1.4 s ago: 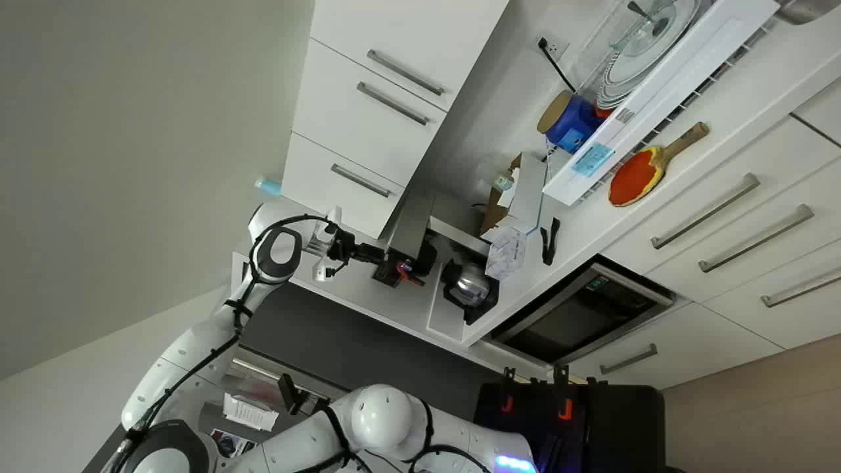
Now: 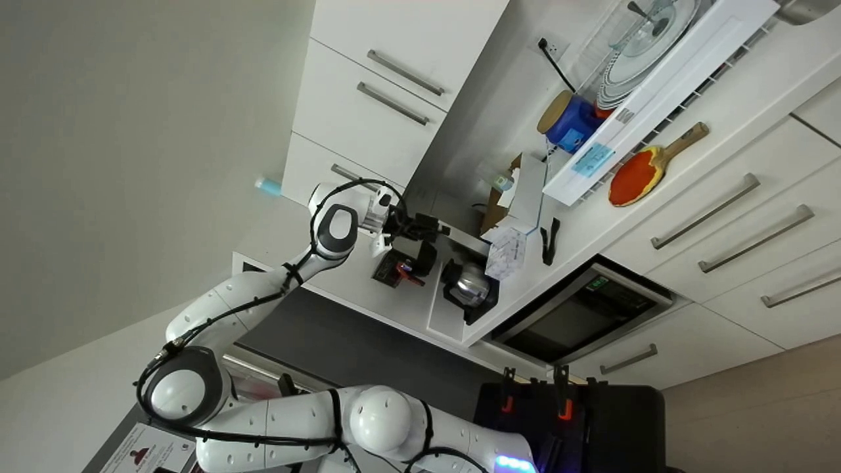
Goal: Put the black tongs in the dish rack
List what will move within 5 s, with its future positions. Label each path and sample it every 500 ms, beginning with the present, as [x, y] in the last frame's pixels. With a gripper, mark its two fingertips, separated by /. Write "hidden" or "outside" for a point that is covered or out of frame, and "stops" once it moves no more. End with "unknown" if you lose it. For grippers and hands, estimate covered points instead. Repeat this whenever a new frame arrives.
gripper: [449, 231]/[435, 239] [449, 221]/[435, 230] [488, 216]/[472, 224] [521, 222]/[504, 232] [547, 224]/[529, 235] [552, 224]/[534, 235] [549, 223]/[532, 235] [556, 223]/[539, 235] [563, 226]/[547, 237] [562, 230]/[556, 235] [558, 230]/[556, 231]

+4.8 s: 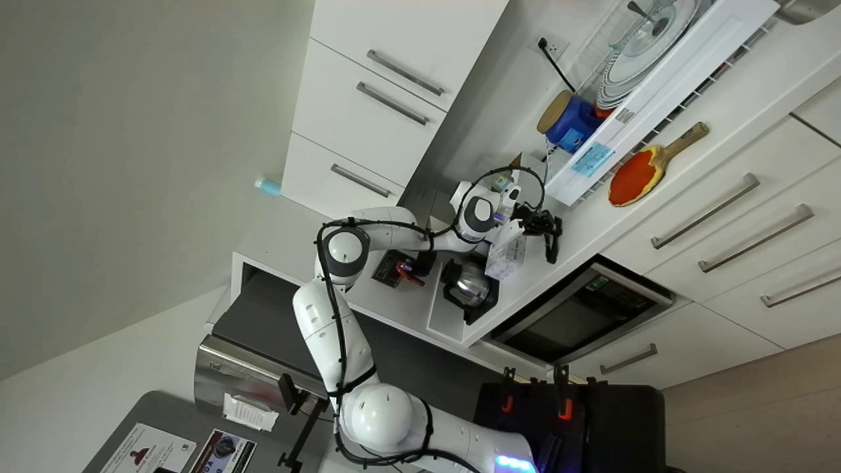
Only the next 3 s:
black tongs: [553, 240] [539, 219] [528, 192] [526, 180] [533, 171] [545, 158] [555, 146]
gripper: [559, 232]/[558, 233] [545, 212]/[544, 214] [529, 178]/[528, 179] [531, 175]/[530, 176] [533, 149]/[531, 150] [552, 132]/[550, 132] [560, 135]/[556, 136]

